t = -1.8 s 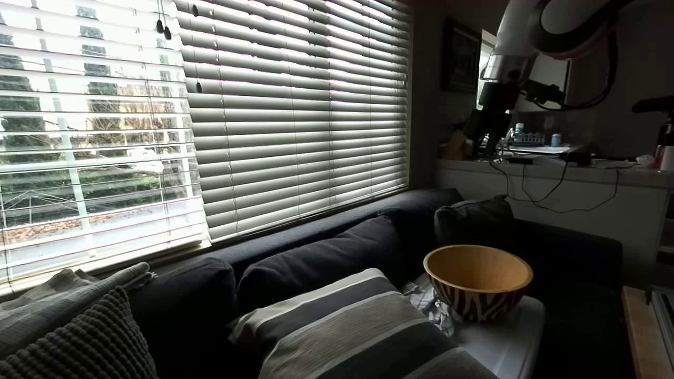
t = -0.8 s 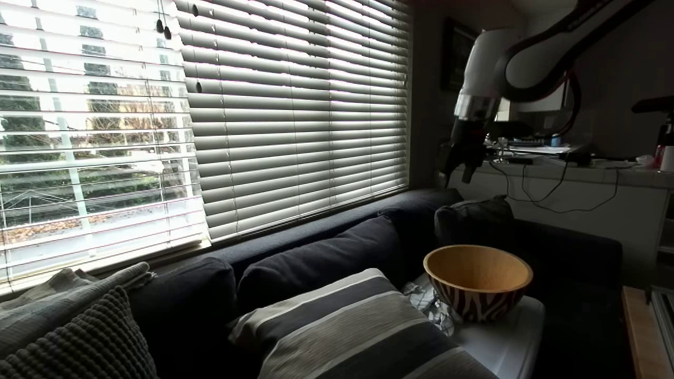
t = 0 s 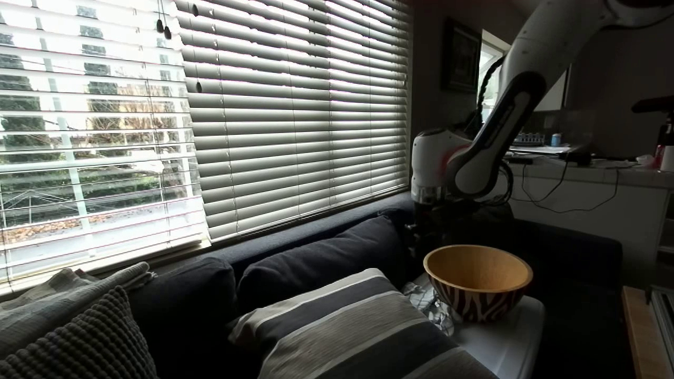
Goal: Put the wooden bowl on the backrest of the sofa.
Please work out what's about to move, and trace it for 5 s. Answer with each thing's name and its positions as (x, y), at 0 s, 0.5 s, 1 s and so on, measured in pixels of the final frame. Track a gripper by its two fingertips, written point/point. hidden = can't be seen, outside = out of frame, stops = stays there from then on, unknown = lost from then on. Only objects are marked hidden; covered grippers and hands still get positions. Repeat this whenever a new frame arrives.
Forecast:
zebra-striped wooden bowl: (477, 282) (477, 282) (477, 282) (477, 282) (477, 282) (478, 283) (477, 277) (463, 258) (447, 246) (437, 241) (438, 246)
gripper: (437, 245)/(416, 256) (429, 264)/(407, 276) (437, 263)/(415, 275) (447, 268)/(425, 282) (444, 285)/(427, 296) (441, 290)/(435, 294) (439, 274)/(433, 279) (436, 261)/(432, 267) (434, 247)/(432, 254) (431, 253)/(430, 261) (431, 254)/(430, 261)

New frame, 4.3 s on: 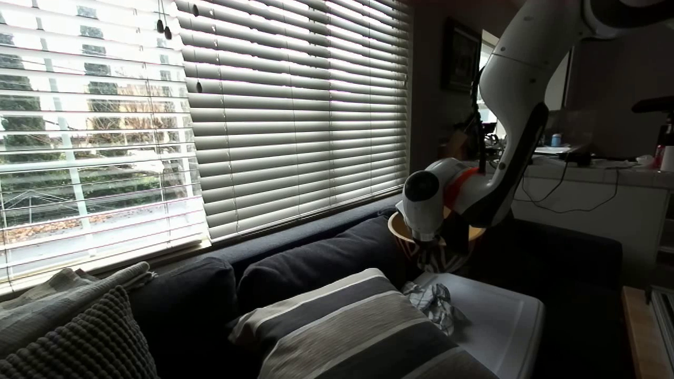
zebra-striped wooden bowl: (436, 239) (438, 245) (438, 247) (430, 224) (413, 202) (375, 181) (345, 167) (341, 174) (341, 184) (347, 209) (340, 201)
gripper: (428, 249)/(427, 256) (431, 254)/(430, 261) (430, 260)/(429, 268) (431, 241)/(431, 248) (421, 200)/(423, 207) (383, 164)/(384, 170) (351, 171)/(353, 177) (347, 180)/(348, 185) (348, 183)/(349, 189) (350, 203)/(351, 208) (342, 194)/(343, 199)

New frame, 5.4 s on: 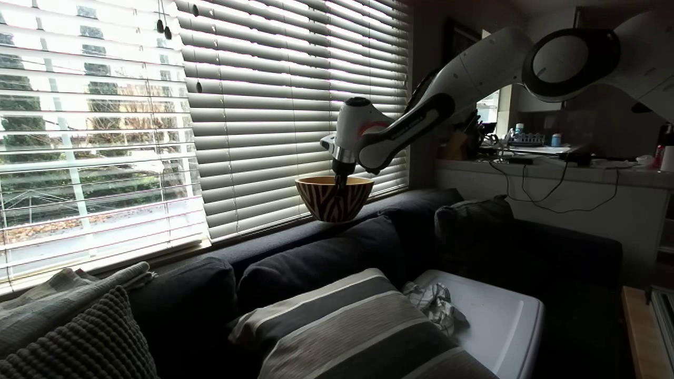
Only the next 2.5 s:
gripper: (338, 194)/(338, 199) (334, 198)/(335, 203) (334, 201)/(335, 206) (325, 179)/(328, 192) (336, 166)/(340, 178) (370, 184)/(369, 189)

